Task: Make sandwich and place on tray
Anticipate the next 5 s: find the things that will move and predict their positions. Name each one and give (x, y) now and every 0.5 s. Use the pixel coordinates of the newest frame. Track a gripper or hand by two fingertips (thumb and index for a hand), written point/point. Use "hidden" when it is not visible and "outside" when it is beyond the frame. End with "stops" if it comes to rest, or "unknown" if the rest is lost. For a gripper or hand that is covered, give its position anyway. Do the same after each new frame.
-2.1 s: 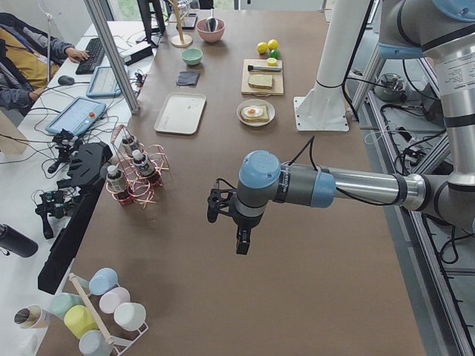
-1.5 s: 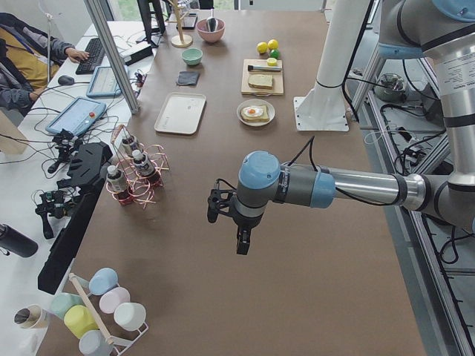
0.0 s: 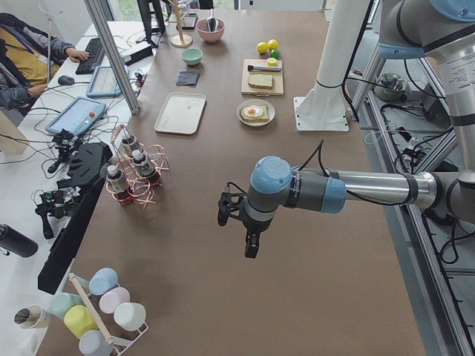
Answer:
thin reacher stick with green handle: (50, 48) (50, 47) (50, 48) (50, 48) (50, 49) (49, 50) (46, 51) (45, 51) (44, 52) (42, 53) (39, 57)
hand on the left: (42, 85)/(47, 87) (43, 80)/(50, 81) (43, 81)/(49, 82) (42, 82)/(48, 84) (42, 82)/(48, 83) (41, 81)/(48, 83) (40, 78)/(47, 81) (37, 81)/(45, 84) (35, 83)/(43, 87) (30, 86)/(37, 90) (22, 89)/(28, 93)
hand on the right: (78, 62)/(88, 58) (78, 62)/(88, 58) (78, 62)/(88, 58) (78, 62)/(88, 58) (78, 62)/(88, 58) (73, 61)/(82, 58) (38, 56)/(43, 62) (37, 62)/(42, 69) (35, 68)/(40, 76) (32, 72)/(36, 80) (26, 74)/(29, 82)
robot's left gripper: (247, 253)/(250, 227) (251, 253)/(253, 226) (254, 251)/(256, 224) (257, 252)/(259, 225) (258, 253)/(260, 226) (256, 251)/(258, 224) (254, 249)/(257, 222) stops
robot's right gripper: (253, 5)/outside (252, 6)/(251, 1) (251, 9)/(249, 4) (251, 14)/(249, 11) (249, 21)/(248, 17) (249, 31)/(249, 27) (251, 35)/(251, 31) (252, 42)/(252, 37) (254, 55)/(255, 50) (256, 65)/(257, 59) (261, 73)/(262, 68)

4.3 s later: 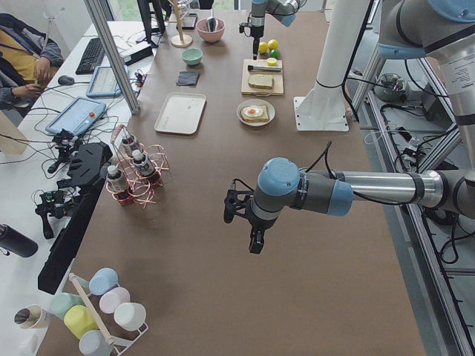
plain bread slice: (260, 81) (260, 81) (260, 81) (260, 81) (260, 81) (260, 82) (257, 83) (255, 85) (255, 91) (256, 99) (256, 106)
thin reacher stick with green handle: (43, 52) (40, 55) (37, 59) (35, 61) (34, 60) (33, 59) (33, 57) (33, 56) stops
hand on the left: (33, 85)/(42, 88) (25, 88)/(32, 92) (18, 91)/(23, 95) (13, 90)/(18, 95) (13, 91)/(19, 95) (14, 94)/(21, 97) stops
hand on the right: (35, 71)/(39, 79) (29, 73)/(32, 81) (23, 75)/(25, 83) (18, 74)/(20, 82) stops
robot's right gripper: (255, 61)/(256, 56) (259, 69)/(260, 64) (262, 76)/(263, 71) (262, 79)/(263, 74) (262, 79)/(263, 76) (263, 78)/(263, 78) (260, 76)/(260, 75) (257, 78)/(258, 78) (258, 86)/(258, 85) (259, 94)/(259, 94) (257, 100)/(257, 100)

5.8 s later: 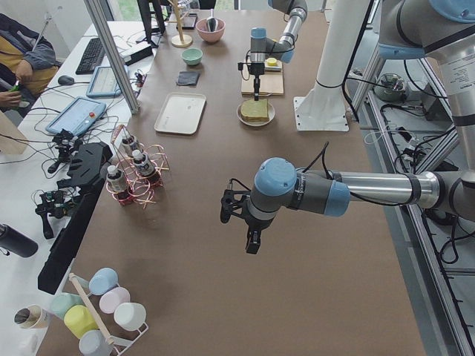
plain bread slice: (255, 110) (255, 110) (255, 110) (255, 110) (255, 110) (255, 110) (255, 110) (255, 110) (255, 110) (255, 110) (244, 108)
round white plate: (255, 113) (255, 113) (255, 113) (255, 113) (255, 113) (255, 113) (255, 113) (255, 113) (255, 113) (255, 113) (245, 111)
robot's left gripper: (249, 248)/(252, 221) (246, 243)/(248, 217) (233, 206)/(235, 182) (229, 165)/(229, 146) (231, 140)/(232, 125) (245, 135)/(244, 121) (250, 132)/(249, 121) (255, 131)/(254, 123) (258, 130)/(258, 124) (258, 127)/(258, 127) (253, 124)/(253, 123)
robot's right gripper: (256, 103)/(256, 103) (255, 103)/(255, 101) (246, 89)/(247, 88) (237, 72)/(239, 69) (238, 56)/(239, 54) (242, 47)/(243, 44) (246, 43)/(247, 40) (248, 42)/(248, 38) stops

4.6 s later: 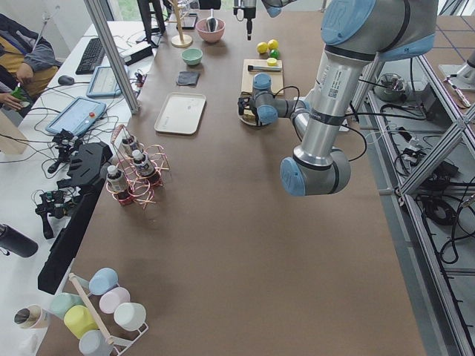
plain bread slice: (255, 110) (243, 108) (231, 105) (218, 104) (204, 105) (191, 105) (180, 106) stops
round white plate: (255, 113) (244, 111) (232, 109) (220, 108) (206, 108) (192, 109) (181, 110) stops
robot's left gripper: (258, 126)/(258, 126) (252, 124)/(252, 123) (243, 123)/(243, 123) (222, 120)/(222, 120) (203, 121)/(203, 120) (192, 118)/(192, 117) (186, 122)/(186, 122) (183, 123)/(183, 123) (180, 123)/(180, 122) (178, 124)/(180, 111) (183, 129)/(186, 114)

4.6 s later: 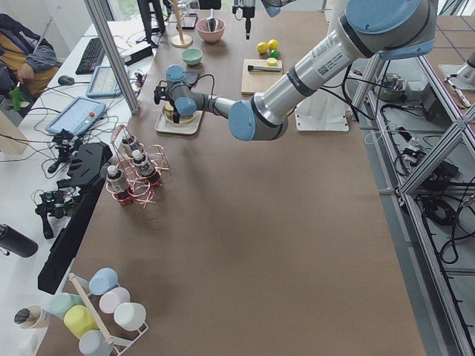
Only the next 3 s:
robot's left gripper: (178, 124)/(180, 110) (185, 131)/(187, 116) (199, 157)/(203, 139) (211, 204)/(219, 184) (217, 246)/(228, 224) stops
robot's right gripper: (248, 40)/(248, 37) (248, 39)/(248, 35) (247, 32)/(246, 27) (247, 16)/(245, 10) (247, 10)/(245, 2) (250, 9)/(248, 1) (250, 8)/(248, 0)

